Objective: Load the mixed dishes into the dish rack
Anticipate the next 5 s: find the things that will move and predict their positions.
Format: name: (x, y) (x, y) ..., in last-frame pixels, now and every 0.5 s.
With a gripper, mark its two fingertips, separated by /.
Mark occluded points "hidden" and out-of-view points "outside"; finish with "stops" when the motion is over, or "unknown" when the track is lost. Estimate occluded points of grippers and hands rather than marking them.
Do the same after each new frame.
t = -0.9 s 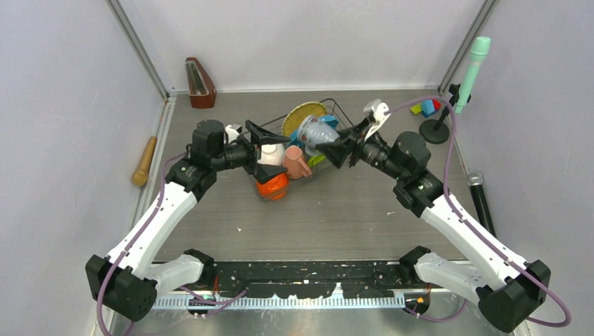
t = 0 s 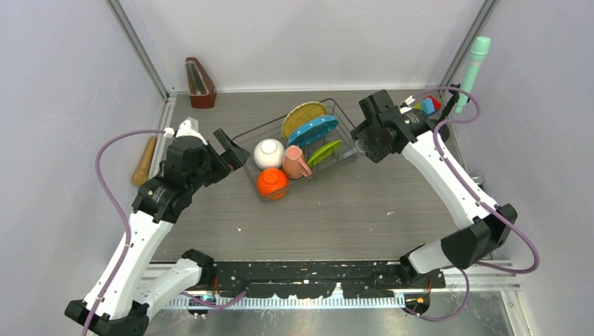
gray-blue mug: (356, 149) (350, 145) (346, 145) (345, 147) stops
robot's left gripper: (225, 167)/(248, 152) (226, 172)/(251, 162) (227, 172)/(253, 163) (227, 172)/(252, 163) (227, 172)/(252, 163) (227, 172)/(253, 163) (219, 175)/(246, 166) (196, 181)/(225, 176) (194, 184)/(222, 181) (199, 172)/(225, 171) (199, 158)/(224, 156)
robot's right gripper: (357, 138)/(369, 153) (350, 132)/(361, 146) (347, 135)/(359, 147) (343, 139)/(353, 152) (343, 137)/(352, 153) (344, 131)/(355, 152) (370, 119)/(387, 139) (395, 165)/(419, 176) (397, 164)/(421, 173) (400, 166)/(422, 174) (394, 156)/(419, 164)

